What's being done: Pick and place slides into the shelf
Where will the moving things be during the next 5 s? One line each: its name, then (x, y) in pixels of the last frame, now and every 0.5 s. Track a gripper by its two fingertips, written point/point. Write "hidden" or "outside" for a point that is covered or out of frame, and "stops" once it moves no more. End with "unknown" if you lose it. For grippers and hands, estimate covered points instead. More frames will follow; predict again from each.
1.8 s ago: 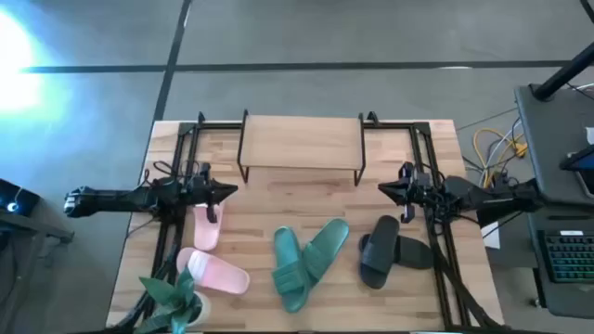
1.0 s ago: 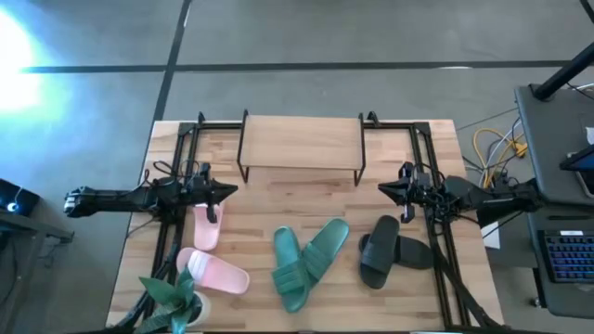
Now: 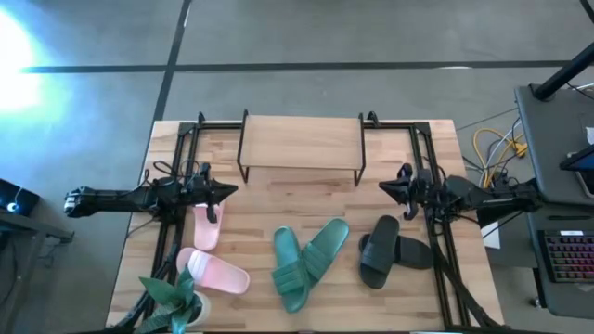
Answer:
black slide sandal: (380, 251) (380, 251) (380, 251) (380, 251) (379, 251) (373, 241) (354, 211) (333, 200) stops
robot's right gripper: (378, 185)/(378, 184) (377, 193)/(377, 193) (385, 230)/(385, 228) (387, 247)/(390, 241) (381, 271)/(383, 263) (366, 258)/(366, 258) (355, 183)/(355, 183) (321, 189)/(321, 189) (333, 181)/(334, 183) (331, 188)/(337, 192) (326, 200)/(333, 195)

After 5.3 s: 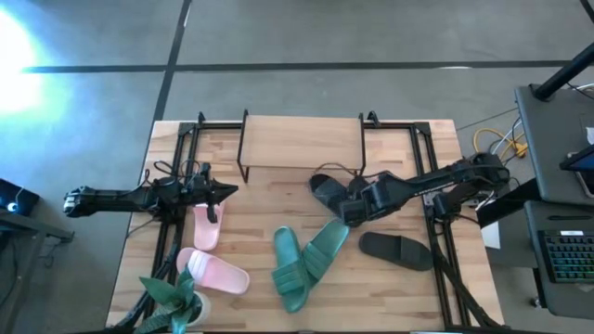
green slide sandal: (319, 255) (319, 255) (316, 258) (313, 261) (312, 261) (311, 261) (310, 262) (309, 253) (307, 195) (326, 146) (330, 140)
green slide sandal: (291, 269) (291, 269) (286, 270) (283, 271) (284, 271) (284, 271) (283, 271) (273, 271) (256, 267) stops
robot's right gripper: (363, 196)/(368, 192) (361, 208)/(361, 208) (349, 226)/(349, 226) (331, 217)/(331, 217) (318, 258)/(318, 256) (312, 270)/(314, 260) (309, 277)/(310, 269) (310, 269)/(310, 269) (305, 186)/(305, 186) (323, 134)/(323, 135) (329, 121)/(329, 122)

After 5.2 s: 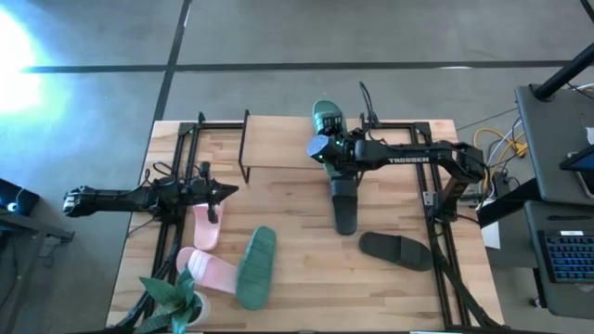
green slide sandal: (331, 138) (334, 140) (336, 141) (335, 140) (319, 139) (313, 139) stops
green slide sandal: (256, 267) (256, 267) (256, 267) (256, 267) (256, 267) (259, 268) (264, 270) (285, 268) (301, 266) stops
robot's left gripper: (239, 190)/(239, 190) (235, 181)/(235, 181) (235, 190)/(235, 190) (244, 215)/(244, 215) (240, 235)/(240, 235) (229, 241)/(229, 241) (248, 262)/(248, 262) (260, 267)/(260, 267) (274, 263)/(274, 263) (302, 268)/(298, 279) (301, 268)/(299, 279)
robot's right gripper: (329, 123)/(329, 123) (326, 122)/(327, 128) (323, 121)/(328, 129) (324, 119)/(329, 126) (325, 116)/(334, 121) (318, 127)/(328, 127) (310, 138)/(321, 136) (315, 155)/(325, 152) (325, 186)/(336, 180) (350, 197)/(368, 189) (355, 204)/(372, 194)

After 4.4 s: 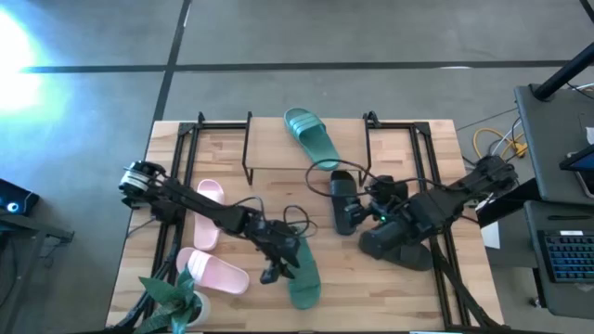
green slide sandal: (301, 266) (301, 266) (301, 266) (300, 259) (299, 242) (297, 224) (297, 220) (297, 219) (297, 218) (303, 226) (299, 228)
robot's left gripper: (299, 268)/(296, 277) (300, 269)/(298, 280) (297, 257)/(296, 268) (291, 271)/(289, 281) (291, 282)/(291, 282) (302, 238)/(302, 238) (298, 228)/(298, 228) (301, 229)/(301, 229) (301, 229)/(302, 231) (285, 218)/(285, 220) (285, 213)/(286, 216)
robot's right gripper: (348, 195)/(365, 188) (355, 202)/(372, 193) (356, 204)/(372, 194) (356, 204)/(372, 194) (356, 203)/(372, 194) (346, 237)/(358, 229) (320, 226)/(331, 219) (309, 223)/(320, 217) (311, 217)/(311, 216) (319, 224)/(319, 224) (312, 222)/(312, 222)

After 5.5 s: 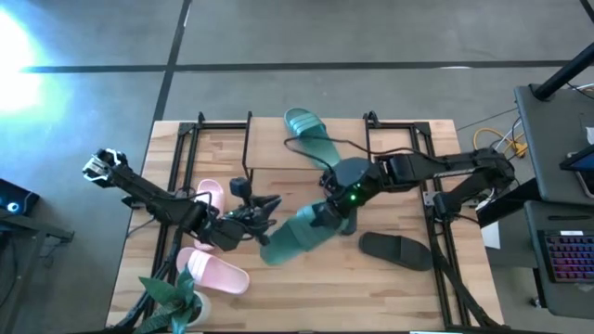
green slide sandal: (302, 232) (300, 230) (304, 234) (300, 229) (299, 228) (298, 226) (292, 221) (286, 216) (280, 206) (277, 172) (273, 138)
robot's left gripper: (278, 196)/(279, 199) (283, 203)/(285, 212) (285, 210)/(286, 219) (285, 210)/(286, 219) (292, 209)/(294, 218) (295, 208)/(295, 209) (293, 213)/(293, 213) (291, 213)/(291, 213) (270, 187)/(270, 187) (252, 134)/(252, 134) (257, 129)/(257, 129)
robot's right gripper: (313, 224)/(313, 224) (311, 221)/(311, 221) (311, 221)/(311, 221) (311, 220)/(311, 220) (311, 221)/(311, 221) (311, 219)/(312, 219) (318, 221)/(318, 221) (310, 218)/(314, 214) (346, 169)/(354, 168) (377, 162)/(386, 164) (381, 158)/(390, 159)

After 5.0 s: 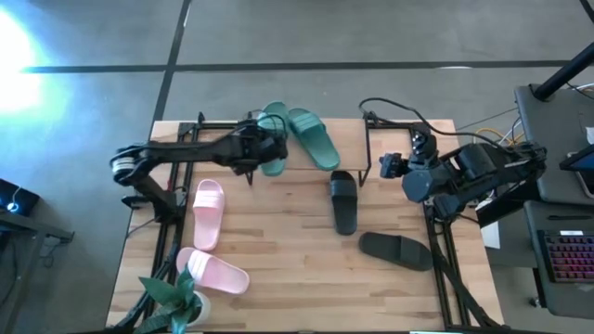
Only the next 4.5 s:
green slide sandal: (314, 139) (327, 138) (334, 138) (340, 142) (343, 144) (348, 144) (356, 143) stops
green slide sandal: (273, 138) (290, 137) (292, 138) (301, 142) (297, 147) (296, 148) (303, 147) (303, 148) (303, 149) (307, 154)
wooden shelf with black legs: (307, 146) (319, 146) (325, 145) (327, 145) (328, 146) (331, 145) (337, 145) stops
robot's left gripper: (257, 129)/(257, 129) (279, 129)/(281, 129) (281, 124)/(283, 125) (287, 133)/(289, 134) (287, 132)/(288, 133) (284, 129)/(286, 130) (297, 127)/(299, 127) (302, 127)/(304, 127) (297, 138)/(299, 138) (296, 138)/(298, 139)
robot's right gripper: (381, 158)/(390, 159) (377, 152)/(387, 151) (359, 138)/(364, 136) (347, 141)/(347, 141) (342, 151)/(342, 151) (345, 140)/(345, 140) (327, 142)/(327, 142) (324, 144)/(324, 144) (322, 151)/(322, 151) (315, 154)/(315, 154)

